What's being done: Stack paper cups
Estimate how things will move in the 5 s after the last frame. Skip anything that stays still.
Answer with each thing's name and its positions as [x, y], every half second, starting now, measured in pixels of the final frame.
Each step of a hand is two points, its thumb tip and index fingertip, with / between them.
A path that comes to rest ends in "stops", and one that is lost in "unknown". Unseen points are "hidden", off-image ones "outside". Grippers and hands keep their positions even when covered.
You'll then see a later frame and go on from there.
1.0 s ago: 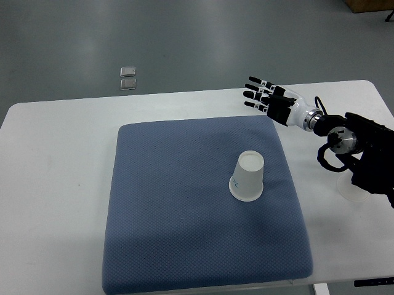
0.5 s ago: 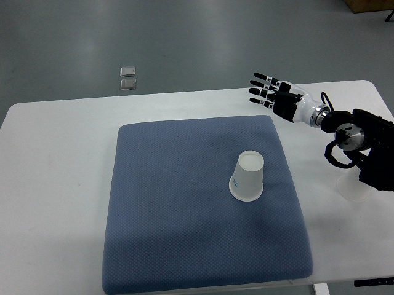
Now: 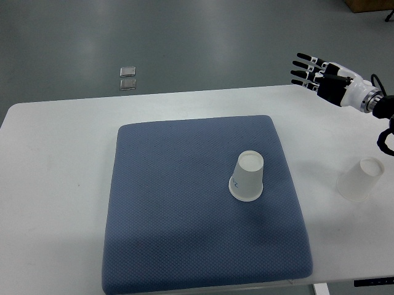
white paper cup: [360, 179] [360, 179] [360, 179] [360, 179] [360, 179] [359, 177] [358, 167] [356, 157] [325, 130] [279, 135] [259, 145]
black and white robot hand: [316, 75]/[297, 55] [364, 80]/[369, 53] [381, 123]/[367, 86] [386, 183]/[354, 145] [381, 187]/[351, 148] [368, 186]/[341, 148] [365, 174]/[342, 144] [362, 162]/[344, 139] [333, 136]/[313, 116] [288, 141]/[266, 121] [267, 151]/[245, 133]

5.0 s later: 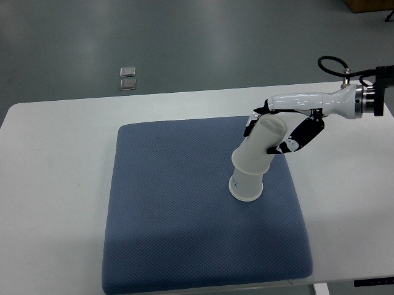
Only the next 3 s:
white paper cup: [259, 145] [254, 150] [252, 154] [247, 173] stops
black and white robot hand: [267, 151]/[245, 133] [263, 156]/[241, 138] [260, 160]/[238, 143] [268, 175]/[227, 135] [273, 120]/[252, 72] [280, 108]/[257, 80] [285, 98]/[261, 87]

